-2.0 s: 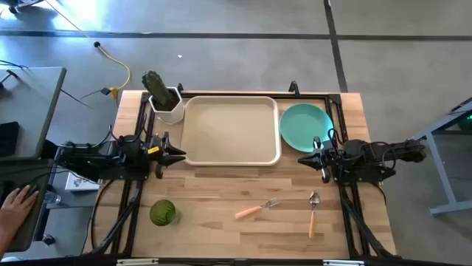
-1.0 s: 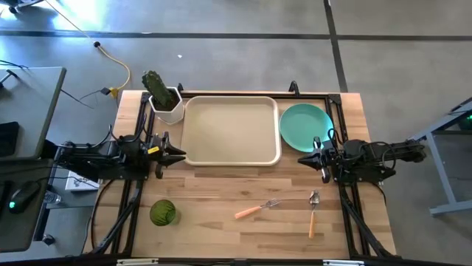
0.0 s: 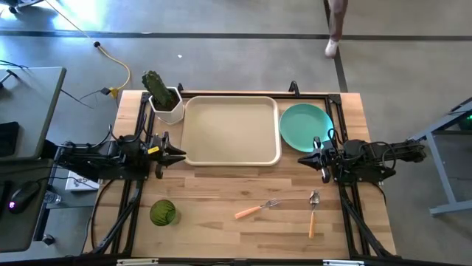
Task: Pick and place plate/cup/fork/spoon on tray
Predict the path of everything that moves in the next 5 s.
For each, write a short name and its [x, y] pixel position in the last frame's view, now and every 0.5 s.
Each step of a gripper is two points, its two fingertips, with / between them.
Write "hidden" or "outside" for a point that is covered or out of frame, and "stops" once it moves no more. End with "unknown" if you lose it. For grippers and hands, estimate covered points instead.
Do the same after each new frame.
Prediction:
robot's left gripper: [186, 154]/[186, 158] [186, 154]/[186, 158] [186, 152]/[186, 155] [186, 152]/[186, 154] [186, 150]/[186, 152] [186, 147]/[186, 149] [185, 144]/[185, 147] stops
robot's right gripper: [298, 161]/[298, 161] [298, 161]/[298, 161] [298, 161]/[298, 161] [298, 161]/[298, 161] [298, 160]/[298, 159] [303, 148]/[303, 148] [307, 142]/[307, 142] [300, 171]/[300, 171] [311, 185]/[312, 185] [322, 204]/[322, 204] [319, 217]/[323, 216]

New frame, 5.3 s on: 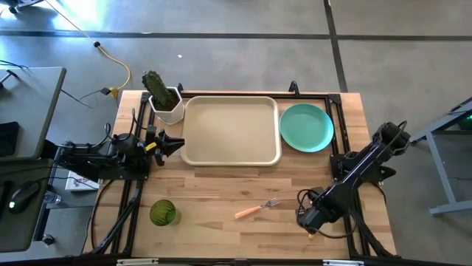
spoon with orange handle: [313, 214] hidden hidden hidden hidden hidden hidden hidden hidden [295, 207] [289, 191]
robot's right gripper: [315, 220]/[323, 219] [309, 220]/[317, 219] [310, 221]/[317, 220] [309, 221]/[316, 220] [311, 221]/[314, 221] [311, 222]/[312, 221] [307, 224]/[309, 224] [305, 224]/[306, 224] [301, 221]/[303, 221] [292, 216]/[294, 216] [285, 198]/[286, 198]

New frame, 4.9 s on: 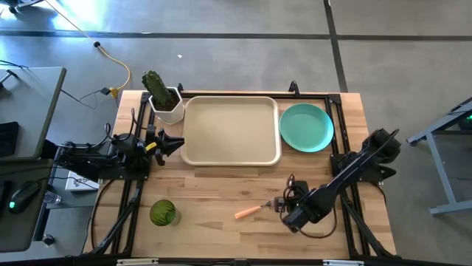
spoon with orange handle: [291, 198] [284, 165] [277, 131] [271, 107] [269, 118] [268, 126] [269, 130] stops
robot's right gripper: [288, 203]/[289, 203] [274, 169]/[275, 169] [262, 131]/[263, 131] [269, 110]/[271, 110] [266, 125]/[267, 125] [266, 134]/[267, 134] [267, 135]/[269, 135] stops

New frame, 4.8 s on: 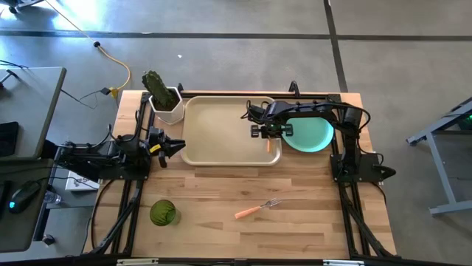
green translucent cup: [164, 213] [164, 213] [164, 213] [164, 213] [164, 213] [164, 213] [164, 213] [165, 213] [166, 212] [172, 202] [184, 181]
robot's left gripper: [185, 142]/[186, 145] [185, 142]/[186, 145] [177, 134]/[177, 137] [170, 132]/[170, 137] [171, 148]/[169, 155] [167, 177]/[164, 183] [164, 193]/[161, 199] [169, 196]/[167, 202] [172, 195]/[170, 202] [172, 197]/[172, 197] [180, 186]/[180, 186]
robot's right gripper: [268, 138]/[271, 138] [268, 136]/[272, 136] [258, 132]/[262, 131] [245, 125]/[249, 124] [244, 128]/[247, 127] [253, 130]/[257, 128] stops

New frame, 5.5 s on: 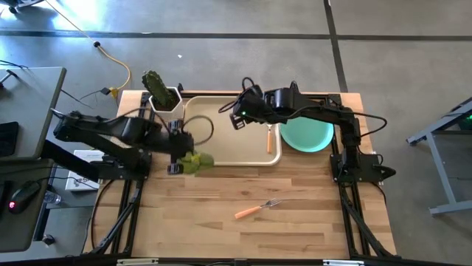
green translucent cup: [195, 162] [195, 125] [192, 106] [197, 98] [196, 102] [196, 102] [195, 101] [195, 100] [197, 100] [194, 98] [193, 98]
robot's left gripper: [192, 148]/[192, 148] [189, 110]/[189, 110] [189, 96]/[189, 96] [194, 87]/[194, 87] [192, 91]/[192, 91] [191, 91]/[191, 91] [190, 90]/[190, 91] [189, 90]/[191, 92] [191, 91]/[193, 93] [189, 87]/[191, 89] [188, 86]/[190, 88]
robot's right gripper: [246, 111]/[250, 109] [250, 103]/[254, 102] [253, 98]/[257, 97] stops

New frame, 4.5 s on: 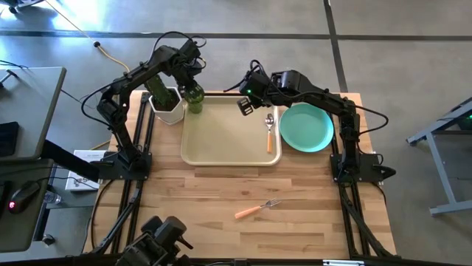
robot's left gripper: [189, 87]/[191, 89] [188, 86]/[190, 88] [188, 85]/[190, 87] [189, 82]/[191, 84] [193, 77]/[195, 79] [194, 87]/[195, 90] [190, 105]/[191, 108] [187, 120]/[188, 123] [192, 115]/[193, 119] stops
robot's right gripper: [254, 97]/[258, 95] [254, 97]/[258, 95] [254, 97]/[258, 95] [254, 97]/[258, 95] [256, 107]/[260, 104] [260, 138]/[263, 135] [270, 162]/[273, 159] [288, 165]/[291, 162] [296, 156]/[299, 153] [293, 149]/[296, 146] [290, 145]/[294, 141]

